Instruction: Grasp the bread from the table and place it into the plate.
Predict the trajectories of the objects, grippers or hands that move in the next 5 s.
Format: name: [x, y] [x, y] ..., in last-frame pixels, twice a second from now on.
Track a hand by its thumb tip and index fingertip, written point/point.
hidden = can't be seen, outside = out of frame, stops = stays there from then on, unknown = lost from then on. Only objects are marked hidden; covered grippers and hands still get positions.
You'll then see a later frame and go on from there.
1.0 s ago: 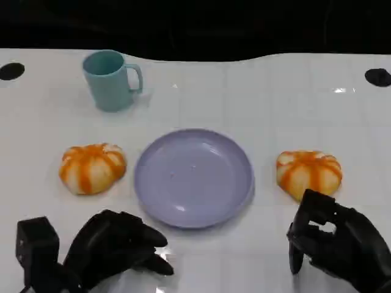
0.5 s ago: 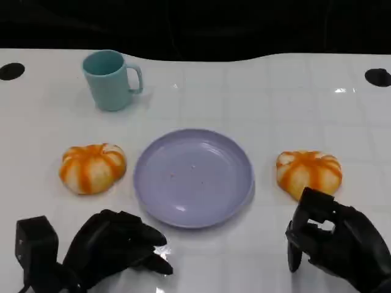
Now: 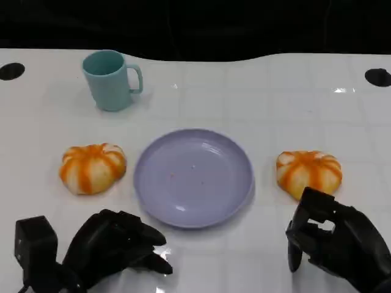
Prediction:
orange-striped bread bun: [309, 176] [309, 176] [309, 176] [309, 176] [309, 176] [309, 176] [309, 176] [307, 175] [304, 173] [301, 173] [303, 164]
right robot hand: [287, 233]/[291, 234] [288, 217]/[282, 206] [293, 215]/[279, 187] [293, 214]/[279, 186] [315, 205]/[304, 135] [312, 209]/[299, 137] [313, 210]/[295, 145] [309, 208]/[293, 151] [301, 202]/[287, 150] [293, 198]/[280, 162] [294, 189]/[285, 159]

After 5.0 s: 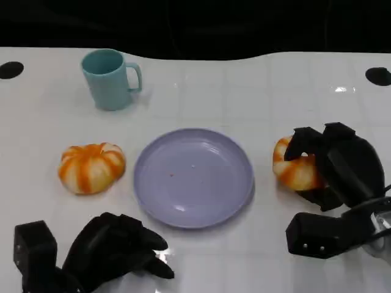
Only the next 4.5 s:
orange-striped bread bun: [303, 164] [284, 145] [227, 155] [202, 164] [193, 180] [185, 196] stops
right robot hand: [294, 189]/[285, 159] [276, 172]/[266, 142] [224, 183]/[210, 153] [201, 190]/[184, 162] [200, 192]/[181, 148] [199, 193]/[177, 134] [216, 199]/[194, 145] [238, 222]/[229, 202] [267, 241]/[271, 238] [286, 250]/[293, 250]

